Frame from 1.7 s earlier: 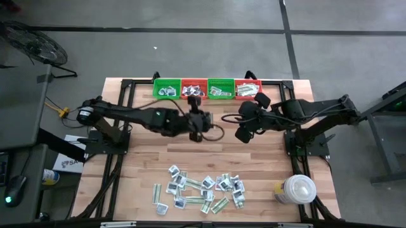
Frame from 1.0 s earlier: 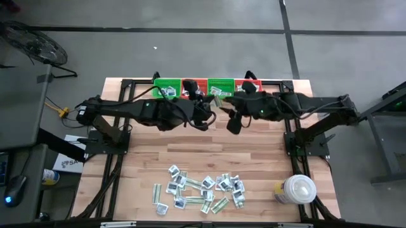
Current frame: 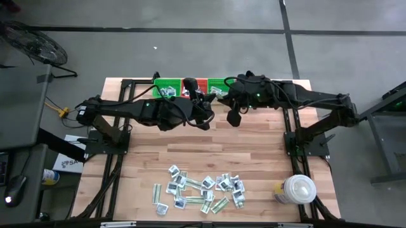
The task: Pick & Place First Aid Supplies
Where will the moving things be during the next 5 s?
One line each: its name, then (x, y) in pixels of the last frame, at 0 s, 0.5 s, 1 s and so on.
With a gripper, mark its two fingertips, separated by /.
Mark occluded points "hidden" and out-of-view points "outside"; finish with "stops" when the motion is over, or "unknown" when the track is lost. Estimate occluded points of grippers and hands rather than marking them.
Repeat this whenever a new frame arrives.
long wrapped adhesive bandage: (219, 98) (225, 94) (230, 90) (236, 86) (243, 85) (246, 86) (247, 89) hidden hidden hidden hidden
robot's left gripper: (215, 93)/(215, 93) (209, 85)/(212, 92) (203, 82)/(206, 91) (202, 93)/(205, 102) (192, 91)/(194, 99) (191, 90)/(192, 98) (192, 94)/(192, 103) (192, 97)/(191, 105) stops
robot's right gripper: (218, 101)/(218, 101) (223, 98)/(223, 98) (232, 92)/(232, 92) (237, 91)/(237, 91) (247, 89)/(247, 89) (249, 91)/(249, 91) (247, 85)/(247, 85) (252, 86)/(252, 86) (251, 89)/(252, 86) (249, 86)/(252, 78) (246, 90)/(251, 83)

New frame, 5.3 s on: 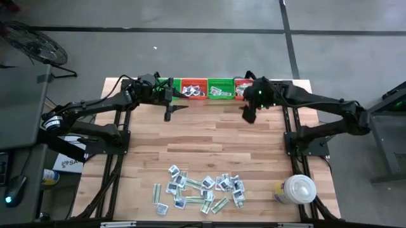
square alcohol wipe packet: (235, 181) (235, 181) (235, 181) (235, 181) (235, 181) (232, 170) (228, 151) (229, 136) (233, 124) (221, 112) (218, 107)
robot's left gripper: (189, 98)/(188, 106) (189, 99)/(188, 107) (190, 100)/(189, 108) (190, 100)/(190, 108) (189, 102)/(189, 110) (189, 102)/(189, 110) (189, 103)/(189, 110) (193, 104)/(191, 112) (193, 102)/(192, 111) (210, 105)/(207, 114) (211, 101)/(208, 110)
robot's right gripper: (239, 108)/(242, 101) (242, 147)/(242, 139) (242, 171)/(241, 163) (238, 186)/(236, 177) (236, 182)/(235, 178) (235, 183)/(235, 183) (221, 158)/(221, 158) (229, 137)/(229, 137) (233, 124)/(233, 124) (220, 112)/(220, 112) (219, 106)/(219, 106)

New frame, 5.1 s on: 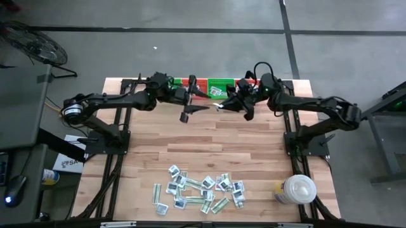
square alcohol wipe packet: (218, 106) (218, 106) (218, 107) (218, 108) (218, 109) (217, 106) (207, 92) (196, 88) stops
robot's left gripper: (212, 99)/(210, 108) (214, 100)/(212, 109) (221, 106)/(218, 114) (220, 107)/(218, 113) (219, 110)/(219, 111) (218, 108)/(218, 109) (209, 90)/(209, 91) (195, 82)/(196, 82) (194, 85)/(194, 85) (194, 84)/(195, 86) (195, 75)/(197, 78)
robot's right gripper: (219, 107)/(219, 107) (218, 106)/(218, 106) (218, 108)/(218, 108) (218, 108)/(218, 108) (219, 109)/(218, 109) (220, 108)/(218, 104) (222, 95)/(222, 91) (225, 84)/(227, 82) (226, 82)/(229, 80) (226, 83)/(229, 81) (224, 89)/(226, 86)

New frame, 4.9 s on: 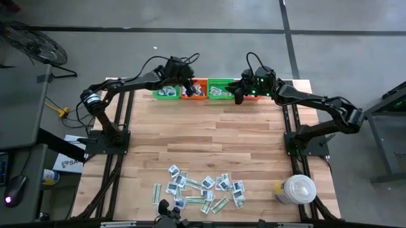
robot's left gripper: (195, 76)/(197, 80) (194, 84)/(195, 88) (183, 118)/(184, 123) (174, 141)/(174, 146) (173, 161)/(170, 171) (175, 170)/(172, 179) (173, 169)/(171, 176) (170, 175)/(170, 175) (171, 169)/(171, 169) (191, 139)/(191, 139) (193, 116)/(193, 116)
robot's right gripper: (225, 87)/(227, 84) (224, 99)/(224, 95) (225, 104)/(224, 99) (225, 104)/(224, 100) (225, 104)/(224, 100) (225, 104)/(224, 100) (226, 105)/(224, 101) (226, 106)/(225, 101) (226, 107)/(225, 102) (226, 107)/(225, 103) (231, 106)/(229, 101)

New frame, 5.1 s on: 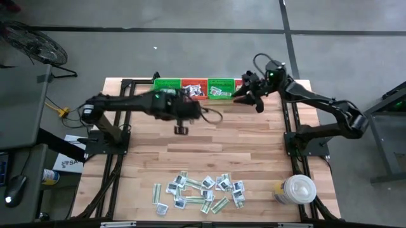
square alcohol wipe packet: hidden hidden (191, 82) (193, 85) (192, 89) stops
robot's left gripper: (190, 109)/(190, 109) (195, 92)/(195, 92) (192, 83)/(192, 83) (193, 87)/(194, 88) (194, 82)/(196, 85) (193, 76)/(194, 81) (186, 70)/(187, 77) (184, 90)/(185, 97) (186, 104)/(187, 112) (188, 123)/(190, 131) (193, 147)/(194, 155)
robot's right gripper: (233, 101)/(231, 97) (234, 87)/(234, 83) (234, 79)/(235, 75) (235, 77)/(237, 73) (235, 78)/(236, 75) (230, 75)/(232, 71) (228, 76)/(230, 72) (224, 82)/(226, 78) (223, 96)/(224, 92) (238, 115)/(237, 110) (247, 126)/(247, 121)

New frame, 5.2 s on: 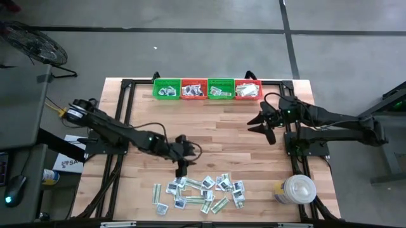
square alcohol wipe packet: (180, 181) (180, 181) (180, 181) (180, 181) (180, 181) (179, 182) (179, 184) (178, 176) (187, 154) (197, 132) (203, 118)
robot's left gripper: (196, 156)/(196, 164) (176, 170)/(177, 177) (175, 170)/(176, 177) (176, 171)/(178, 177) (177, 175)/(179, 181) (177, 177)/(178, 181) (177, 181)/(177, 181) (175, 173)/(175, 173) (181, 155)/(181, 155) (195, 128)/(195, 128) (201, 106)/(201, 106)
robot's right gripper: (247, 129)/(247, 124) (248, 132)/(247, 127) (248, 132)/(247, 127) (248, 132)/(247, 127) (248, 132)/(247, 127) (248, 132)/(247, 127) (248, 132)/(247, 126) (248, 128)/(247, 122) (244, 125)/(243, 120) (241, 124)/(241, 119) (237, 115)/(237, 110)

